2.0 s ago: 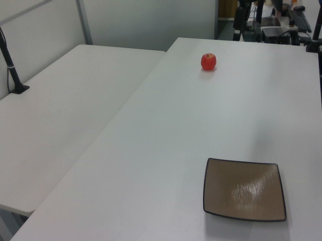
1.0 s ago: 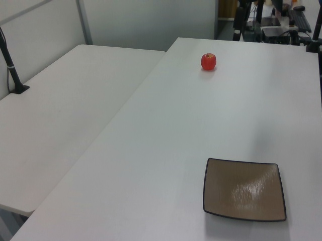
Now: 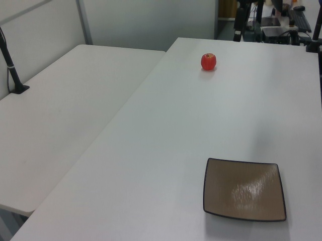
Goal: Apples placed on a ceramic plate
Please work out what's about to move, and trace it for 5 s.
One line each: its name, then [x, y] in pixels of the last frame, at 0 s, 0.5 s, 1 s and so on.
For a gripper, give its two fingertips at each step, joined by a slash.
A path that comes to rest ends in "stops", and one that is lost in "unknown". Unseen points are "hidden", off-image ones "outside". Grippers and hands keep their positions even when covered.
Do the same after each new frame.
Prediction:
red apple: [208, 62] [208, 62] [208, 62] [208, 62] [208, 62] [208, 62] [208, 62] [208, 62] [208, 62] [206, 52] [215, 32]
gripper: [242, 34]/[237, 42] [238, 28]/[234, 36] [229, 20]/[226, 28] [220, 20]/[217, 29] [214, 28]/[209, 38] [211, 40]/[205, 50] [212, 50]/[206, 60] [211, 56]/[205, 65] [210, 57]/[206, 66] [209, 48]/[204, 57] [213, 21]/[209, 28]

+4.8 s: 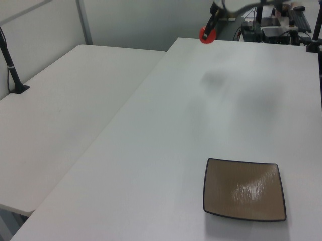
red apple: [207, 35] [227, 27] [241, 32] [249, 74] [253, 130] [245, 178] [241, 187] [245, 190] stops
gripper: [209, 31]/[205, 39] [226, 15]/[223, 21] [241, 27]/[242, 33] [247, 64]/[253, 73] [248, 125]/[256, 139] [241, 169]/[248, 187] [234, 181]/[241, 201] [234, 179]/[241, 200] [232, 164]/[237, 188] [239, 106]/[236, 124] [257, 45]/[247, 56]

